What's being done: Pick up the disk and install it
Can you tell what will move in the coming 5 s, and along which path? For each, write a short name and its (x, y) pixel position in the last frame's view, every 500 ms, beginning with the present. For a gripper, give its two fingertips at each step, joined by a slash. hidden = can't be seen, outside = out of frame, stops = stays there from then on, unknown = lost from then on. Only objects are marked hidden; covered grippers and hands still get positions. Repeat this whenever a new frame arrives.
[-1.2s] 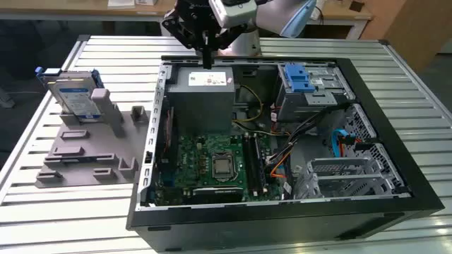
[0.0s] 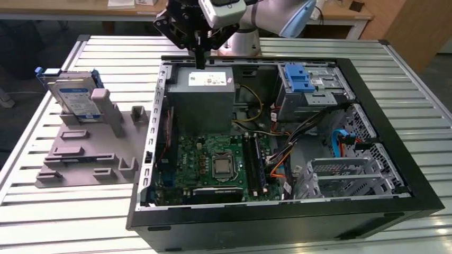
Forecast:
gripper: (203, 65)/(203, 65) (201, 65)/(201, 65) (200, 66)/(200, 66) (199, 66)/(198, 66) (198, 66)/(197, 66) (197, 66)/(196, 66) (195, 66)/(195, 66) (194, 66)/(194, 66) (193, 66)/(192, 66) (191, 66)/(191, 66) (189, 66)/(189, 66)

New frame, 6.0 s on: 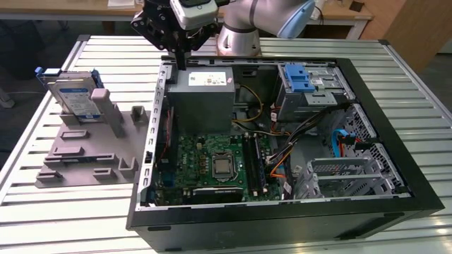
gripper: (185, 66)/(184, 66) (183, 66)/(182, 66) (181, 66)/(180, 66) (179, 66)/(178, 66) (176, 67)/(176, 67) (174, 67)/(174, 67) (171, 67)/(170, 67) (164, 66)/(163, 66) (159, 64)/(158, 64) (152, 63)/(152, 63) (151, 63)/(151, 63)

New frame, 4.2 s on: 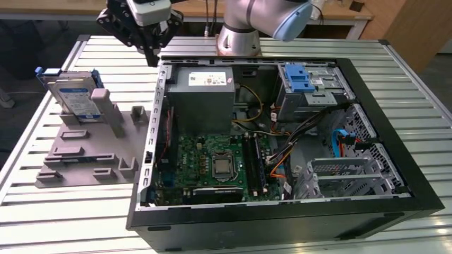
gripper: (156, 63)/(156, 63) (152, 63)/(151, 63) (151, 63)/(151, 63) (150, 63)/(150, 63) (148, 63)/(148, 63) (146, 63)/(146, 63) (145, 63)/(144, 63) (144, 63)/(144, 63) (144, 63)/(143, 63) (141, 62)/(141, 62) (138, 60)/(138, 60)

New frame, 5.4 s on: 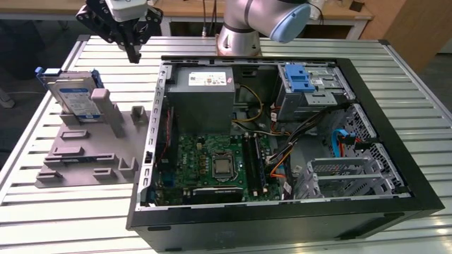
gripper: (138, 59)/(138, 59) (134, 57)/(134, 57) (128, 57)/(128, 57) (124, 57)/(123, 57) (123, 57)/(123, 57) (119, 57)/(119, 57) (117, 57)/(116, 57) (113, 57)/(112, 57) (106, 56)/(106, 56) (100, 56)/(100, 56) (96, 56)/(96, 56)

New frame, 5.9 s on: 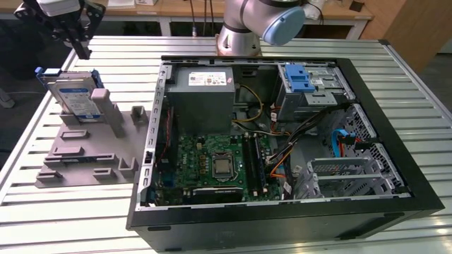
gripper: (88, 56)/(88, 56) (87, 56)/(87, 56) (84, 56)/(83, 56) (80, 56)/(80, 56) (77, 56)/(77, 56) (74, 56)/(74, 56) (71, 57)/(71, 57) (67, 57)/(67, 57) (63, 57)/(63, 57) (59, 58)/(59, 58) (56, 58)/(55, 58)

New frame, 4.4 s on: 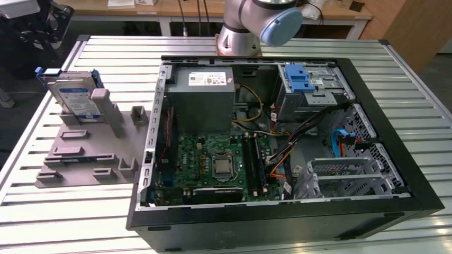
gripper: (60, 57)/(60, 57) (56, 58)/(56, 58) (53, 58)/(53, 58) (52, 58)/(52, 58) (52, 58)/(51, 58) (50, 58)/(49, 58) stops

